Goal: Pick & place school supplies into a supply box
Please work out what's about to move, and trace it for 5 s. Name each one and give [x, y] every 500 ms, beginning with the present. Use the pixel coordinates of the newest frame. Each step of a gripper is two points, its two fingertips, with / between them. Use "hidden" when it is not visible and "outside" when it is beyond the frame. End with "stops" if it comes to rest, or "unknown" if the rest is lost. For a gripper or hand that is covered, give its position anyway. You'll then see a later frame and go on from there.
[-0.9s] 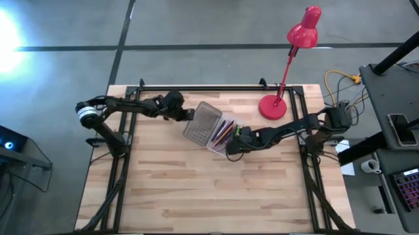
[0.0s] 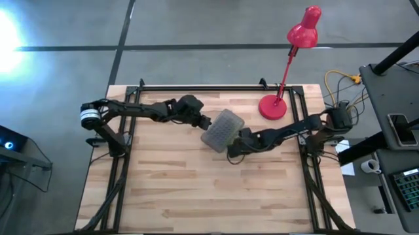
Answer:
translucent gray supply box: [223, 131] [222, 132] [216, 132] [209, 134] [209, 135] [208, 138] stops
robot's left gripper: [211, 123]/[211, 123] [218, 125]/[218, 125] [212, 132]/[212, 132] [205, 132]/[205, 132] [205, 135]/[205, 135] [206, 135]/[206, 135] [201, 118]/[201, 118] [179, 133]/[179, 133] [165, 129]/[165, 129] [163, 134]/[163, 134] [170, 140]/[170, 140]
robot's right gripper: [236, 149]/[239, 148] [240, 144]/[243, 143] [236, 142]/[238, 143] [221, 147]/[223, 147] [220, 144]/[222, 144] [223, 144]/[224, 144] [232, 155]/[234, 154] [244, 154]/[243, 152] [256, 139]/[255, 137] [256, 141]/[256, 139] [258, 144]/[258, 143]

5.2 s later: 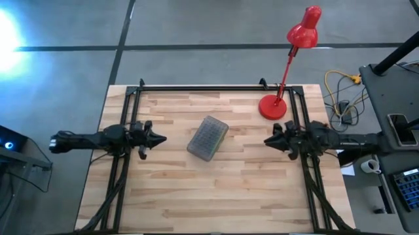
robot's left gripper: [168, 140]/[168, 140] [167, 139]/[167, 139] [170, 142]/[170, 142] [172, 145]/[172, 145] stops
robot's right gripper: [264, 144]/[263, 142] [273, 141]/[271, 139] stops

